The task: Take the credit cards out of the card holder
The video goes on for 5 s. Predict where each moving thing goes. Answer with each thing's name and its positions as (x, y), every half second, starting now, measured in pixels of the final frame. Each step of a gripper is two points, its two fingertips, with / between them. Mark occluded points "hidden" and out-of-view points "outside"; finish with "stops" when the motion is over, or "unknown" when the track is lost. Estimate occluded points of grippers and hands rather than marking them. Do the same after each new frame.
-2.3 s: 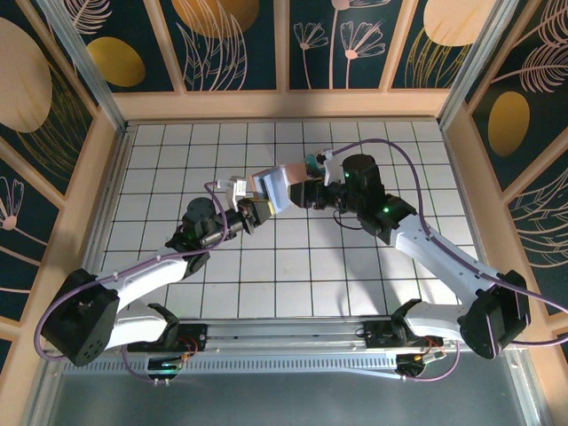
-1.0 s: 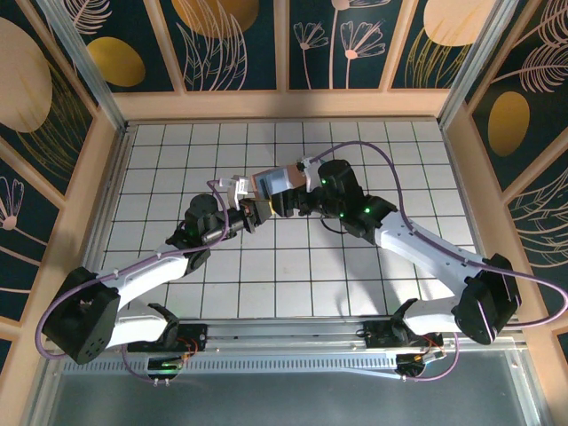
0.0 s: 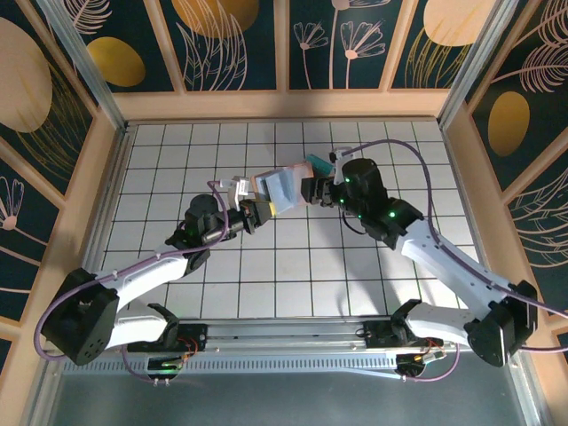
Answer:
pink card holder: (283, 188) (286, 190) (286, 190) (286, 190) (287, 190) (288, 204) (289, 222) (289, 230) (287, 234) stops
black VIP credit card: hidden hidden (278, 193) (279, 193) (280, 193) (282, 206) (284, 222) (284, 230) (283, 233) (280, 235) (278, 237)
robot's left gripper: (274, 204)/(275, 204) (275, 205)/(275, 205) (277, 206)/(278, 207) (277, 206)/(278, 206) (276, 205)/(277, 205) (277, 209)/(277, 209) (278, 235)/(278, 235) (279, 241)/(279, 241) (276, 244)/(278, 244) (267, 243)/(276, 241) (249, 229)/(260, 227)
robot's right gripper: (305, 182)/(329, 179) (291, 191)/(307, 186) (278, 199)/(298, 193) (290, 191)/(310, 187) (335, 178)/(356, 178) (313, 181)/(329, 180) (304, 204)/(315, 204) (299, 221)/(303, 221) (298, 229)/(300, 229) stops

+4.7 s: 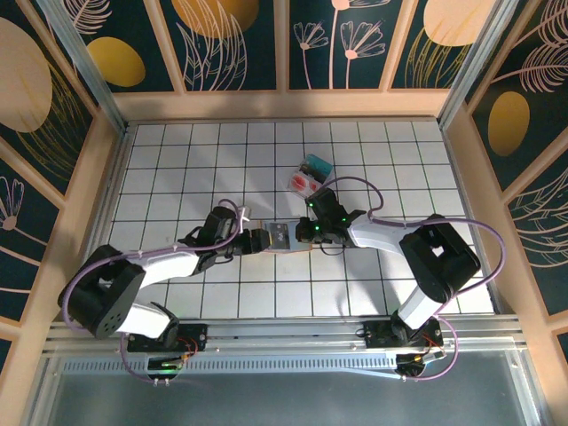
robot's left gripper: (258, 240)/(270, 238) (252, 229)/(262, 228) (261, 234)/(268, 234) (261, 236)/(266, 235) (264, 234)/(266, 234) (264, 234)/(266, 234) (264, 234)/(266, 234) (265, 234)/(266, 234) (266, 234)/(266, 233) (267, 232)/(267, 232) (270, 231)/(270, 231)
robot's right gripper: (298, 234)/(299, 235) (294, 230)/(297, 231) (285, 236)/(290, 237) (284, 238)/(290, 239) (281, 235)/(285, 237) (284, 235)/(285, 235) (289, 234)/(290, 234) (291, 234)/(292, 234) (293, 232)/(296, 233) (287, 232)/(291, 233) (287, 235)/(290, 236)

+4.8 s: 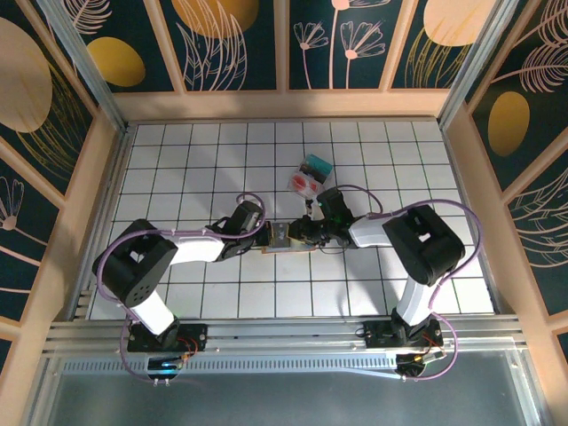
black VIP credit card: (280, 235) (281, 234) (281, 233) (283, 233) (286, 233) (290, 229) (290, 228) (291, 227) (292, 224) (301, 204) (309, 184)
robot's left gripper: (268, 232)/(268, 232) (270, 231)/(270, 231) (269, 231)/(269, 231) (269, 231)/(269, 231) (269, 231)/(269, 231) (261, 234)/(264, 234) (279, 225)/(283, 225) (277, 229)/(278, 229) (273, 227)/(278, 227) (248, 230)/(266, 229) (253, 233)/(269, 230)
robot's right gripper: (287, 235)/(291, 236) (288, 234)/(290, 235) (289, 233)/(290, 235) (290, 232)/(291, 233) (294, 232)/(294, 232) (298, 230)/(298, 230) (297, 230)/(297, 230) (293, 227)/(295, 228) (294, 226)/(294, 226) (304, 208)/(304, 208) (321, 174)/(321, 174)

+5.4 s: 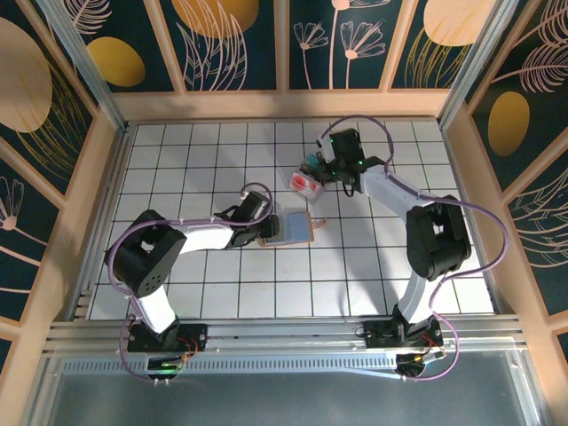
pink card holder: (287, 228) (287, 228) (287, 227) (288, 227) (288, 227) (288, 227) (288, 227) (288, 227) (286, 228) (281, 232) (274, 242)
black VIP credit card: (316, 169) (313, 170) (310, 172) (308, 170) stops
second black credit card: hidden hidden hidden hidden (277, 226) (277, 226) (277, 226) (277, 226) (275, 227) (270, 231) (262, 242)
robot's left gripper: (258, 225)/(273, 224) (259, 219)/(276, 220) (253, 211)/(273, 212) (249, 209)/(269, 210) (248, 210)/(268, 210) (239, 204)/(263, 202) (207, 215)/(236, 204) (198, 224)/(226, 210) (199, 224)/(227, 211) (200, 224)/(228, 210) (205, 225)/(233, 213)
robot's right gripper: (324, 168)/(324, 168) (315, 163)/(315, 163) (316, 174)/(316, 174) (312, 174)/(312, 174) (306, 175)/(308, 172) (306, 166)/(316, 160) (289, 218)/(304, 215) (275, 226)/(293, 223) (271, 227)/(289, 224) (268, 231)/(278, 229) (266, 242)/(275, 238)

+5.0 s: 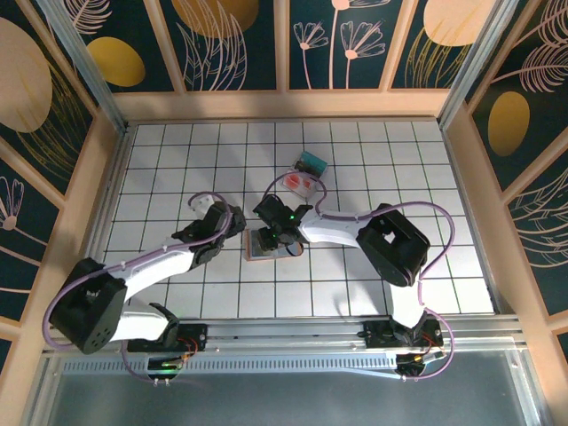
robot's left gripper: (205, 225)/(234, 214) (215, 237)/(244, 230) (216, 237)/(246, 233) (216, 237)/(246, 233) (216, 237)/(246, 232) (226, 232)/(255, 227) (201, 231)/(229, 218) (191, 235)/(219, 221) (193, 237)/(220, 222) (198, 230)/(225, 217) (202, 224)/(230, 212)
robot's right gripper: (266, 242)/(276, 238) (267, 240)/(277, 236) (267, 238)/(278, 234) (279, 236)/(291, 232) (299, 238)/(311, 236) (303, 226)/(315, 225) (274, 236)/(283, 234) (257, 243)/(271, 239) (257, 246)/(269, 242) (268, 239)/(273, 237) (283, 237)/(292, 235)

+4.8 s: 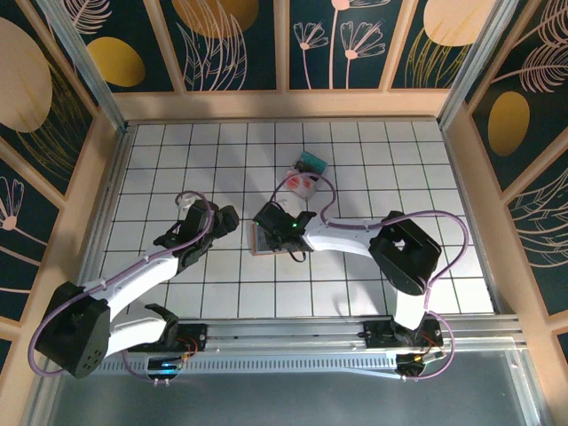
robot's left gripper: (201, 225)/(229, 213) (214, 221)/(243, 212) (222, 231)/(247, 225) (239, 237)/(255, 234) (242, 238)/(253, 236) (242, 238)/(250, 237) (244, 237)/(248, 236) (245, 236)/(249, 236) stops
robot's right gripper: (277, 237)/(284, 235) (294, 236)/(304, 234) (306, 237)/(314, 237) (288, 223)/(296, 223) (277, 234)/(282, 234) (273, 234)/(278, 234) (270, 236)/(274, 236) (268, 235)/(272, 235) (271, 237)/(275, 237) stops

